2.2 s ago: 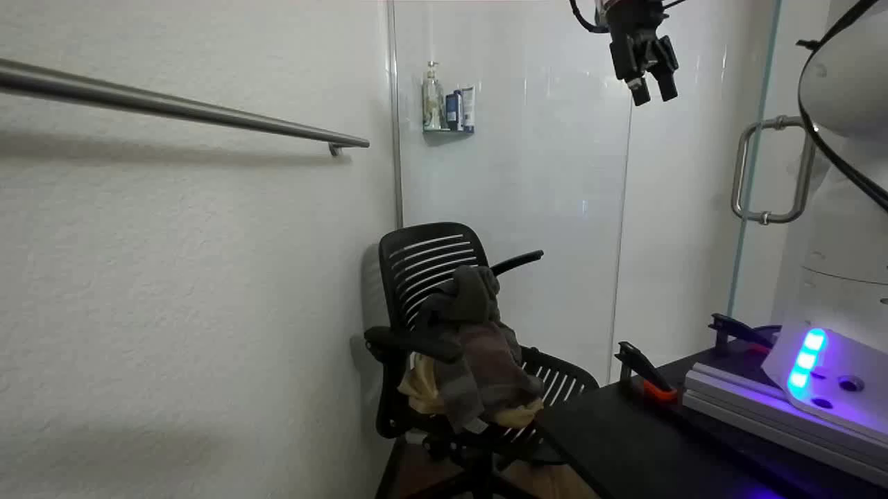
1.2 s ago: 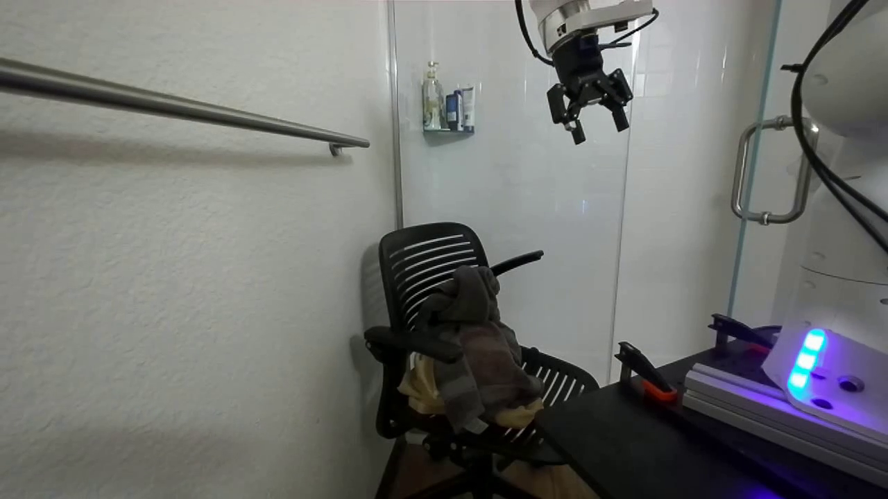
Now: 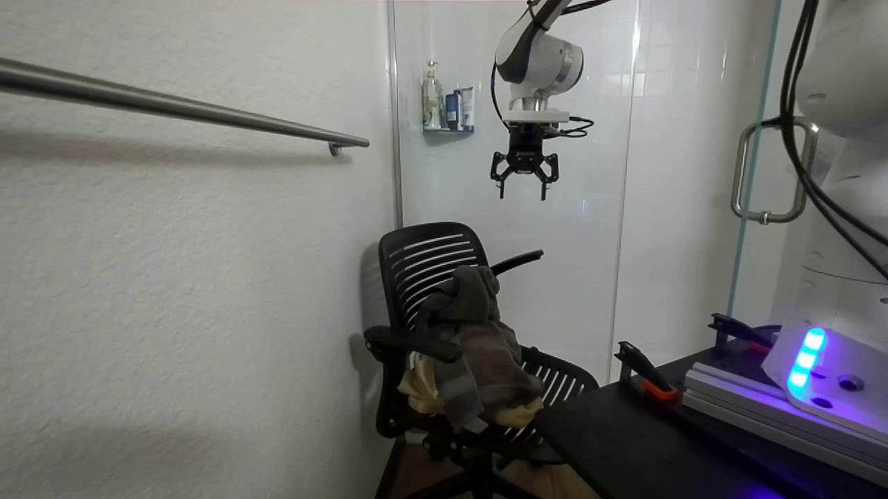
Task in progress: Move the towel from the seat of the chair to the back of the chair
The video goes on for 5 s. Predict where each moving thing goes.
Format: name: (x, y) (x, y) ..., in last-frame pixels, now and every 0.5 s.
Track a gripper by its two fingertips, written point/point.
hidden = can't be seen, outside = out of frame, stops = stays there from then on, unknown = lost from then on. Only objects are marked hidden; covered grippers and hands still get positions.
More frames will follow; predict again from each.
dark gray towel: (461, 301) (461, 301) (461, 301) (461, 301) (461, 301) (461, 301) (461, 301) (461, 301) (462, 301) (464, 283) (467, 262)
gripper: (542, 201)/(504, 199) (529, 224)/(492, 222) (511, 244)/(476, 241) (505, 252)/(471, 247) (498, 261)/(467, 256) (498, 265)/(466, 259) (490, 279)/(459, 274) (483, 278)/(456, 273) (477, 280)/(466, 277) (473, 276)/(471, 276) (471, 214)/(469, 214)

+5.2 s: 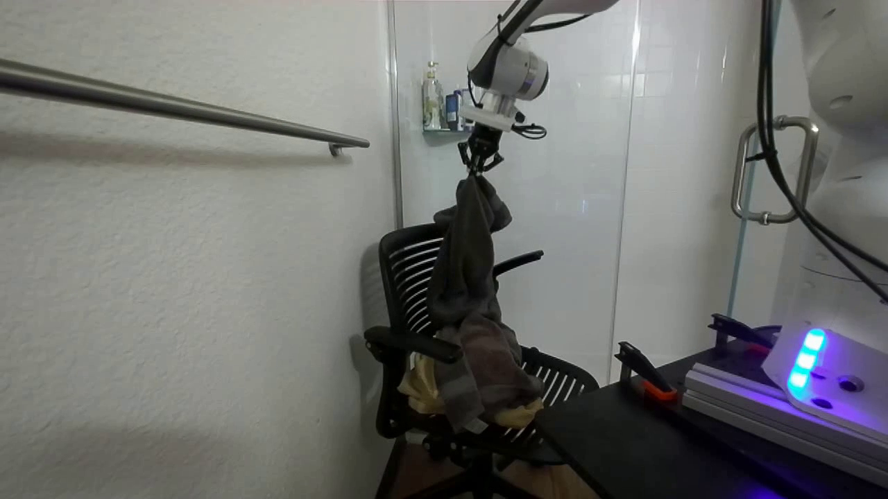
dark gray towel: (468, 254) (487, 205) (494, 157) (472, 133) (477, 111) (462, 115) (462, 139) (447, 123) (439, 134) (430, 157) (428, 162)
gripper: (472, 185)/(470, 184) (486, 105)/(483, 104) (480, 55)/(478, 54) (467, 36)/(465, 35) (464, 9)/(462, 8) (459, 17)/(457, 16) (449, 43)/(447, 43) (443, 8)/(441, 7) (433, 24)/(431, 23) (420, 72)/(418, 71) (420, 78)/(418, 77)

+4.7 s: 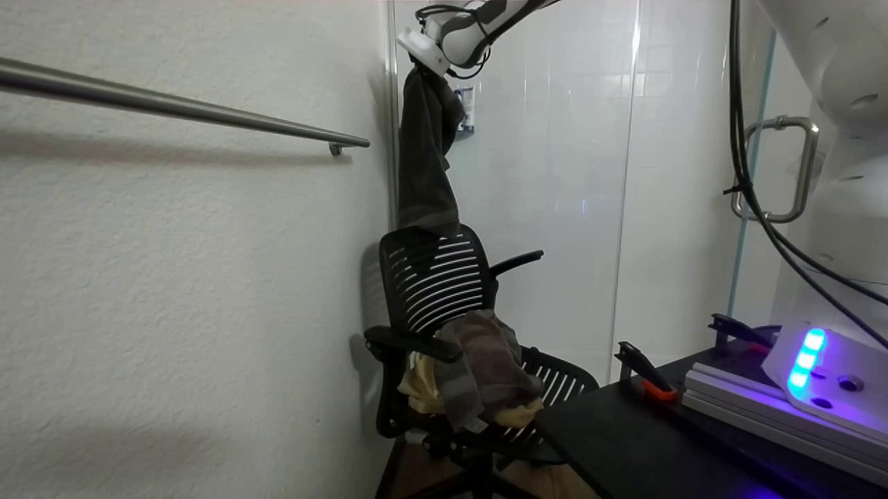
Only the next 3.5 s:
dark gray towel: (427, 168) (429, 159) (420, 140) (421, 183) (431, 222) (443, 208) (450, 233) (457, 273)
gripper: (418, 77)/(417, 76) (419, 67)/(417, 66) (411, 44)/(409, 42) (415, 93)/(413, 92) (435, 138)/(433, 137) (456, 134)/(453, 134) (473, 151)/(463, 151) unknown

